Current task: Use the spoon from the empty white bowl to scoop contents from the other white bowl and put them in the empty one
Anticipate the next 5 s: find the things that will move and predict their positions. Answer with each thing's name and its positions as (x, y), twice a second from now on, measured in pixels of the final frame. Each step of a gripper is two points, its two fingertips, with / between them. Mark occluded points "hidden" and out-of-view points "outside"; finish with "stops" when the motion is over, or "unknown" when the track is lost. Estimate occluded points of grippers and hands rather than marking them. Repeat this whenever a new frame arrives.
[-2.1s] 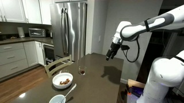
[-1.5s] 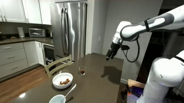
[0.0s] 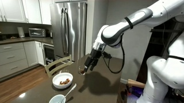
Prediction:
gripper: (91, 71)/(85, 72) (81, 79)/(75, 82) (81, 79)/(75, 82) (81, 79)/(74, 81) (79, 82)/(71, 83) (75, 85)/(67, 87) (72, 91)/(63, 93) (72, 93)/(63, 96) (72, 93)/(63, 95) (72, 92)/(62, 94) (72, 90)/(62, 91)

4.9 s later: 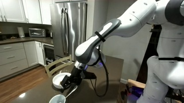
metal spoon: (68, 96) (68, 96) (68, 96) (68, 96) (68, 96) (67, 95) (66, 94) stops
gripper: (72, 90)/(62, 92) (73, 88)/(62, 89) (74, 89)/(63, 90) (75, 93)/(64, 95) (74, 96)/(66, 97) (72, 96)/(69, 96) (71, 94)/(70, 94) (73, 87)/(67, 88) (71, 83)/(60, 84) (71, 84)/(58, 84) (69, 85)/(58, 83)

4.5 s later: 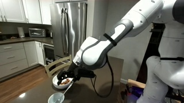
metal spoon: (65, 92) (65, 93) (65, 93) (64, 93) (62, 94) (62, 93) (62, 93) (60, 92) (58, 90) (57, 88) (59, 84)
gripper: (71, 84)/(59, 84) (69, 84)/(57, 83) (72, 88)/(61, 86) (70, 89)/(62, 89) (67, 89)/(65, 89) (66, 89)/(65, 88) (65, 88)/(65, 88) (65, 86)/(64, 86) (64, 84)/(64, 84) (64, 80)/(63, 80) (65, 74)/(65, 74)

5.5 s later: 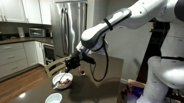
metal spoon: (61, 79) (62, 77) (63, 75) (63, 74) (64, 74) (65, 74) (69, 74) (71, 72) (71, 72) (72, 73) (72, 74)
gripper: (67, 72)/(66, 72) (68, 70)/(67, 70) (69, 68)/(68, 68) (69, 68)/(69, 68) (69, 68)/(69, 68) (70, 68)/(70, 68) (74, 68)/(74, 68) (75, 67)/(74, 67) (75, 66)/(75, 66) (75, 67)/(75, 67) (76, 69)/(75, 69)

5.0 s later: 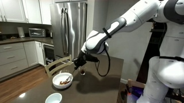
metal spoon: (72, 74) (71, 74) (69, 75) (68, 76) (68, 76) (68, 76) (69, 76) (68, 77) (67, 78) (65, 80) (65, 80)
brown snack pieces: (63, 83) (63, 83) (63, 83) (63, 83) (63, 83) (63, 83) (63, 83) (62, 84) (61, 84) (59, 85) (59, 86)
gripper: (76, 69)/(75, 69) (74, 70)/(73, 70) (72, 71)/(71, 71) (72, 71)/(71, 71) (72, 70)/(72, 70) (72, 70)/(72, 70) (72, 70)/(72, 70) (72, 72)/(71, 72) (71, 75)/(70, 75) (70, 77)/(69, 77) (70, 78)/(69, 77)

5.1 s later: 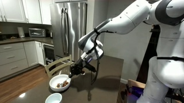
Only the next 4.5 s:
metal spoon: (65, 80) (64, 79) (64, 78) (63, 77) (62, 77) (60, 79) (59, 81) (58, 82) (60, 83) (60, 86)
brown snack pieces: (59, 86) (58, 86) (57, 84) (57, 83) (55, 83) (53, 85) (50, 88) (50, 89) (51, 91) (52, 94)
gripper: (70, 78)/(69, 77) (70, 76)/(69, 75) (69, 74)/(69, 74) (70, 73)/(69, 72) (68, 72)/(68, 71) (67, 72)/(66, 72) (66, 75)/(66, 75) (66, 76)/(66, 76) (68, 77)/(68, 77) (69, 79)/(69, 79)

